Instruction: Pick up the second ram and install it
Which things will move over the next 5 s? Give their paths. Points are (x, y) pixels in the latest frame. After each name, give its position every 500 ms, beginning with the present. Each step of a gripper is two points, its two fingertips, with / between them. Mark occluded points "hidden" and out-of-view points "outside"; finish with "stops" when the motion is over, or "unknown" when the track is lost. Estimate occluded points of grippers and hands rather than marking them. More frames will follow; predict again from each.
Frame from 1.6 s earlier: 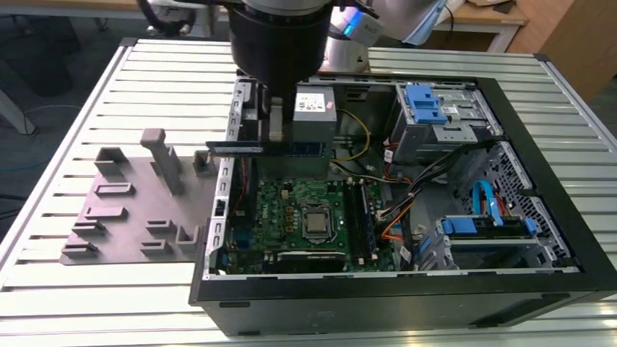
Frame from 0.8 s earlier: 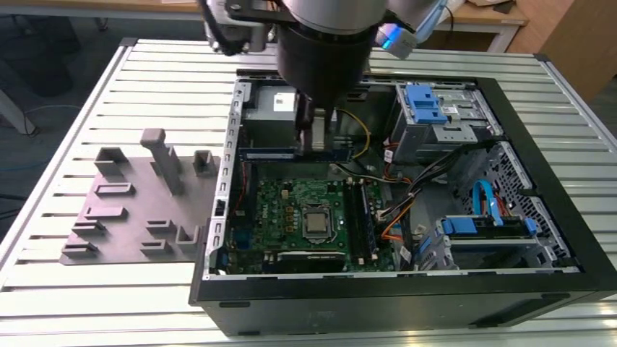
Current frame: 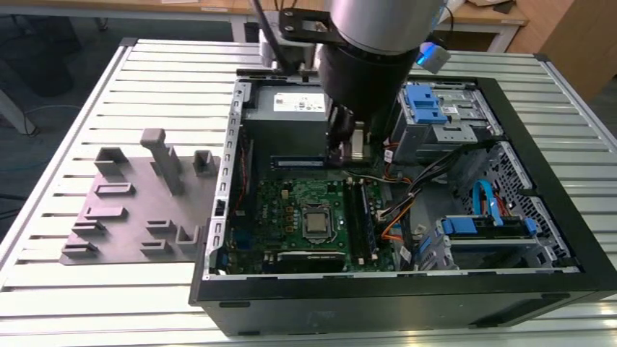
RAM stick: (324, 162) (332, 166) (340, 171) (348, 175) (356, 179) (361, 183) (366, 187) stops
gripper: (331, 164)/(331, 165) (343, 168)/(343, 169) (349, 172)/(349, 173) (354, 176)/(355, 177) (361, 181)/(361, 182) (366, 184)/(366, 185) (370, 188)/(370, 189) stops

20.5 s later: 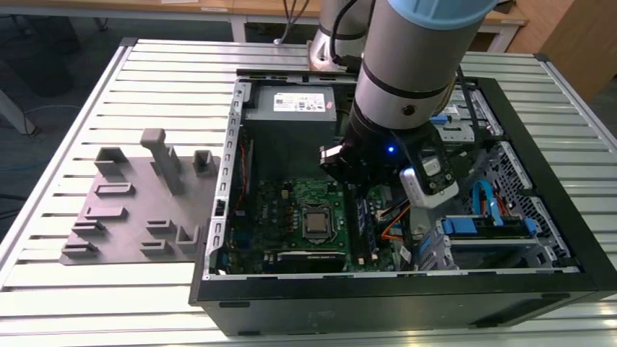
RAM stick: (360, 193) (359, 194) (359, 198) (358, 201) (357, 205) (356, 209) (356, 213) (355, 216) stops
gripper: (360, 194)/(360, 194) (360, 194)/(360, 194) (359, 197)/(359, 197) (358, 200)/(357, 200) (357, 204)/(356, 204) (356, 207)/(355, 207) (356, 211)/(355, 211) (356, 215)/(355, 215) stops

